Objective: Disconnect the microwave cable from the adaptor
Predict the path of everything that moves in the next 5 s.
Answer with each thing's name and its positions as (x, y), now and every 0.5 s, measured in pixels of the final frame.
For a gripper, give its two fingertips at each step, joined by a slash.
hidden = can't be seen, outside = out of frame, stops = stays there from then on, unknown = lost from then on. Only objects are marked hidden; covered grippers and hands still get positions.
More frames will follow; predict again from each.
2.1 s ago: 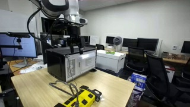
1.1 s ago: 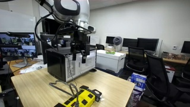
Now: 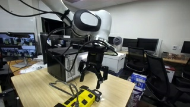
gripper: (97, 89)/(82, 82) (95, 94)/(79, 87) (93, 94)/(79, 87) (85, 92)/(74, 87) (86, 95)/(75, 90) (85, 102)/(74, 95) (86, 106)/(73, 98) (86, 105)/(74, 99) outside/(73, 101) outside/(71, 104) outside/(71, 104)

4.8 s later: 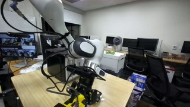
grey microwave power cable with plug: (68, 91) (68, 91) (68, 91) (69, 90) (69, 89) (70, 83) (71, 77) (71, 75) (72, 76) (72, 79) (71, 81)
gripper: outside/(71, 104) outside/(71, 103) outside/(73, 105) outside outside/(75, 106) (79, 98)/(76, 95) (82, 87)/(78, 85) (82, 82)/(78, 81) (83, 80)/(79, 79) (83, 85)/(80, 84) (83, 88)/(79, 87)

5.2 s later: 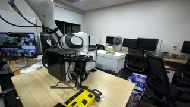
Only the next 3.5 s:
grey microwave power cable with plug: (69, 81) (62, 82) (60, 85) (59, 88) (58, 90) stops
gripper: (80, 87)/(76, 87) (72, 89)/(68, 88) (66, 89)/(63, 88) (67, 87)/(60, 85) (81, 78)/(72, 75) (91, 67)/(84, 65) (83, 56)/(75, 56) (76, 47)/(67, 47)

